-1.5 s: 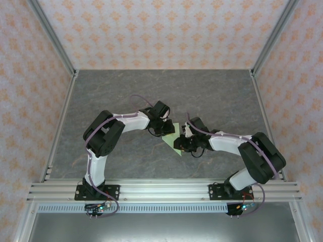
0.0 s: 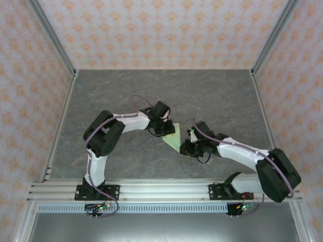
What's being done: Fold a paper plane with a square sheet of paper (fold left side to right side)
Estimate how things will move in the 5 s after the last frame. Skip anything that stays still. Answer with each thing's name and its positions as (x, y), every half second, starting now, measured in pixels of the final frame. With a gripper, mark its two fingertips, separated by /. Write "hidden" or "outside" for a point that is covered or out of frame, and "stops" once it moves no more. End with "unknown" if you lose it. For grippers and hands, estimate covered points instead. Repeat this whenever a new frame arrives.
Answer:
robot's left gripper: (172, 133)/(173, 133) (172, 133)/(173, 133) (172, 133)/(173, 133) (172, 134)/(174, 133) (181, 137)/(181, 136) (179, 141)/(180, 141) (178, 141)/(179, 141) (174, 136)/(174, 136) (169, 128)/(170, 128) (162, 122)/(162, 122) (172, 127)/(172, 127)
robot's right gripper: (181, 152)/(183, 153) (176, 147)/(177, 147) (178, 148)/(179, 148) (180, 149)/(180, 149) stops

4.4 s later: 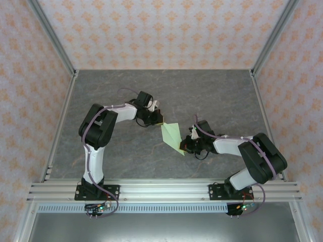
robot's left gripper: (162, 122)/(163, 122) (167, 122)/(167, 122) (174, 133)/(174, 133) (174, 133)/(174, 133) (174, 133)/(174, 133) (174, 133)/(174, 133) (174, 133)/(174, 133) (174, 133)/(174, 133) (174, 133)/(174, 133) (178, 133)/(178, 133) (180, 140)/(180, 140)
robot's right gripper: (181, 149)/(181, 149) (181, 149)/(182, 149) (182, 150)/(182, 150) (186, 150)/(186, 150) (184, 149)/(184, 149) (186, 153)/(186, 153) (188, 156)/(188, 156) (189, 151)/(189, 151) (183, 149)/(184, 149) stops

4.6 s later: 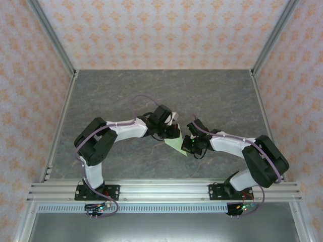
light green folded paper: (175, 138) (175, 138) (174, 138) (174, 138) (173, 138) (173, 138) (174, 138) (174, 134) (169, 114) (168, 107) (168, 109)
robot's left gripper: (179, 135)/(179, 135) (181, 142)/(181, 142) (180, 143)/(180, 143) (174, 138)/(174, 138) (163, 124)/(168, 123) (162, 130)/(168, 128) (169, 131)/(174, 129) (173, 125)/(174, 125) (165, 102)/(165, 102) (166, 96)/(166, 96) (165, 98)/(166, 98)
robot's right gripper: (184, 149)/(184, 149) (184, 149)/(184, 149) (184, 150)/(184, 150) (183, 149)/(183, 149) (182, 144)/(186, 146) (186, 136)/(192, 138) (187, 139)/(193, 140) (185, 137)/(197, 142) (181, 123)/(185, 129) (172, 116)/(174, 119) (173, 117)/(174, 118)

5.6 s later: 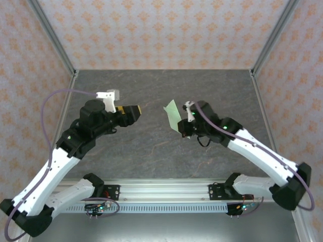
light green folded paper: (175, 118) (171, 129) (170, 133) (170, 135) (172, 135) (170, 134) (168, 133) (168, 132) (169, 134) (170, 137) (170, 138)
robot's left gripper: (127, 107)/(139, 107) (110, 115)/(124, 113) (110, 117)/(124, 115) (135, 127)/(147, 124) (159, 130)/(169, 127) (167, 130)/(170, 129) (164, 128)/(164, 128) (166, 125)/(166, 125) (167, 126)/(167, 126) (166, 131)/(166, 131) (165, 130)/(169, 130)
robot's right gripper: (179, 126)/(180, 126) (174, 132)/(175, 131) (168, 144)/(171, 136) (169, 144)/(186, 135) (186, 132)/(199, 137) (185, 133)/(195, 137) (177, 128)/(183, 133) (175, 125)/(178, 128) (174, 128)/(175, 129) (176, 133)/(177, 134) (177, 134)/(177, 134)

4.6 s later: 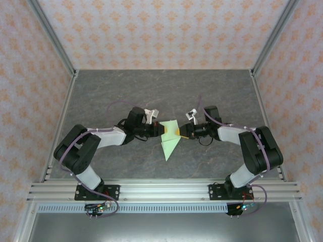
robot's left gripper: (167, 131)/(167, 131) (162, 130)/(168, 129) (156, 135)/(165, 139) (167, 151)/(176, 156) (169, 149)/(176, 153) (169, 151)/(174, 153) (171, 151)/(173, 153) (173, 152)/(174, 153) (174, 151)/(175, 152) stops
robot's right gripper: (176, 133)/(177, 134) (178, 135)/(178, 135) (178, 137)/(178, 137) (179, 138)/(179, 138) (179, 138)/(179, 138) (179, 138)/(179, 138) (180, 139)/(180, 139) (188, 126)/(194, 130) (193, 138)/(200, 142) (180, 140)/(186, 143) (177, 139)/(181, 141)

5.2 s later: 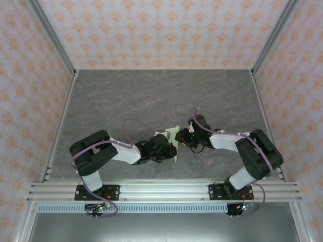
robot's left gripper: (176, 152)/(177, 152) (176, 151)/(178, 151) (166, 144)/(171, 142) (169, 141)/(172, 139) (171, 141)/(174, 139) (173, 140)/(174, 139) (169, 136)/(169, 136) (167, 136)/(167, 136) stops
robot's right gripper: (176, 139)/(180, 141) (176, 139)/(180, 141) (176, 139)/(180, 141) (176, 139)/(180, 141) (176, 139)/(180, 141) (176, 139)/(180, 141) (175, 136)/(180, 139) (168, 129)/(176, 134) (166, 130)/(173, 135) stops

